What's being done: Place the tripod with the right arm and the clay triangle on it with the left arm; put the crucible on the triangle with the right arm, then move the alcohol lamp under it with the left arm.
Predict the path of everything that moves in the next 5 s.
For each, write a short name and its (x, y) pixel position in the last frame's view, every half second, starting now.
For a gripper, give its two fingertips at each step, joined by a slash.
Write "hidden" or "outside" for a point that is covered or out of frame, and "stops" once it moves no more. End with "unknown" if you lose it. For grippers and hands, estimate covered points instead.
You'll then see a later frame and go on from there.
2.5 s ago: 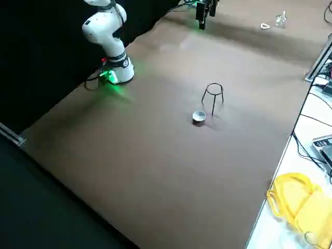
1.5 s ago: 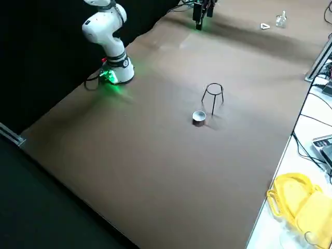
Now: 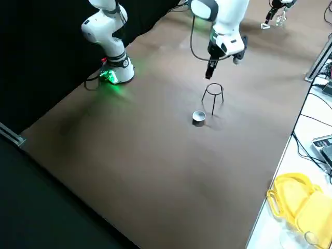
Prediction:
black metal tripod: (213, 96) (213, 96) (213, 96) (214, 96) (216, 89) (219, 77) (223, 65) (230, 57) (237, 48) (244, 40) (242, 41)
white clay triangle: (265, 26) (265, 26) (265, 26) (265, 26) (269, 21) (273, 15) (278, 9) (279, 6) (279, 3) (280, 1) (273, 3)
robot's left gripper: (266, 23)/(270, 19) (265, 25)/(269, 21) (264, 25)/(267, 23) (265, 25)/(265, 24) (267, 24)/(268, 23) (272, 14)/(273, 13) (276, 6)/(277, 5) outside outside outside outside
robot's right gripper: (208, 78)/(212, 66) (216, 95)/(218, 84) (215, 101)/(217, 92) (212, 100)/(214, 91) (212, 98)/(213, 95) (211, 94)/(212, 93) (219, 66)/(220, 65) (230, 44)/(230, 43) (239, 37)/(240, 36) (239, 37)/(240, 36) (237, 39)/(238, 38)

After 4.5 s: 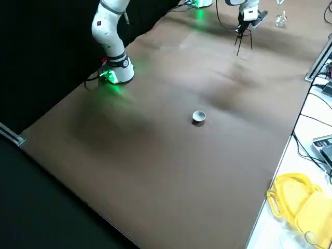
white clay triangle: (280, 1) (273, 3) (268, 8) (264, 14) (260, 20) (254, 26) (248, 31) (244, 34) stops
robot's left gripper: outside outside (265, 6)/(265, 6) (265, 7)/(265, 7) (261, 17)/(261, 17) (255, 21)/(254, 21) (249, 25)/(249, 25) (245, 28)/(245, 28) stops
robot's right gripper: (239, 37)/(240, 36) (237, 39)/(238, 38) (237, 40)/(238, 39) (235, 41)/(242, 35) (240, 32)/(247, 25) (239, 26)/(248, 19) (233, 39)/(240, 32) (219, 64)/(226, 56) (207, 80)/(213, 70) (199, 91)/(204, 80) (196, 100)/(201, 90)

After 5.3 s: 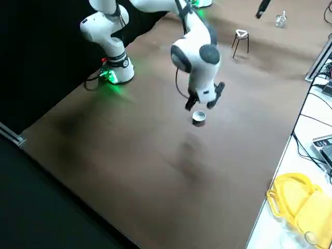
white ceramic crucible: (199, 118) (199, 118) (199, 118) (200, 115) (206, 99) (213, 84) (219, 68) (226, 51) (233, 42) (239, 33) (242, 31)
robot's left gripper: (261, 18)/(260, 16) (280, 8)/(281, 3) (291, 3)/outside outside outside outside outside (291, 2)/(303, 2) (283, 7)/(295, 8) (280, 13)/(292, 14) (277, 19)/(289, 21)
robot's right gripper: (189, 110)/(195, 100) (189, 121)/(193, 112) (193, 123)/(197, 116) (195, 122)/(198, 117) (197, 120)/(198, 119) (201, 112)/(202, 111) (215, 70)/(215, 69) (221, 53)/(222, 53) (236, 31)/(237, 30) (240, 28)/(241, 27) (240, 29)/(241, 29)

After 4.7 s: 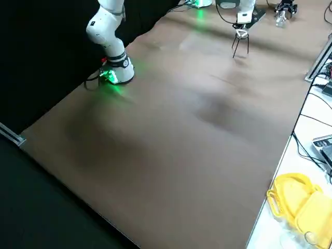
glass alcohol lamp: (281, 21) (281, 21) (280, 23) (273, 26) (264, 32) (254, 37) (249, 40) (246, 43) (243, 45) stops
robot's left gripper: (278, 15)/(291, 16) (275, 21)/(287, 23) (275, 24)/(287, 25) (272, 28)/(283, 29) (255, 33)/(265, 37) (247, 38)/(257, 42) (242, 40)/(252, 44) (237, 42)/(248, 46) (239, 41)/(250, 46) (243, 40)/(255, 44) (248, 37)/(260, 40)
robot's right gripper: (241, 28)/(241, 28) (240, 30)/(240, 30) (239, 32)/(240, 32) (238, 34)/(240, 32) (238, 35)/(244, 29) (243, 34)/(250, 27) (240, 40)/(248, 33) (231, 48)/(239, 40) (218, 39)/(227, 32) (206, 22)/(214, 15) (202, 25)/(211, 15)

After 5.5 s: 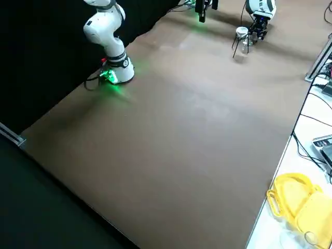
glass alcohol lamp: (246, 45) (244, 46) (243, 46) (241, 46) stops
robot's left gripper: (247, 38)/(258, 41) (242, 40)/(252, 43) (241, 41)/(250, 44) (238, 42)/(247, 45) (237, 43)/(246, 46) (245, 40)/(257, 44) (262, 23)/(274, 29) (274, 5)/(285, 13) outside outside outside

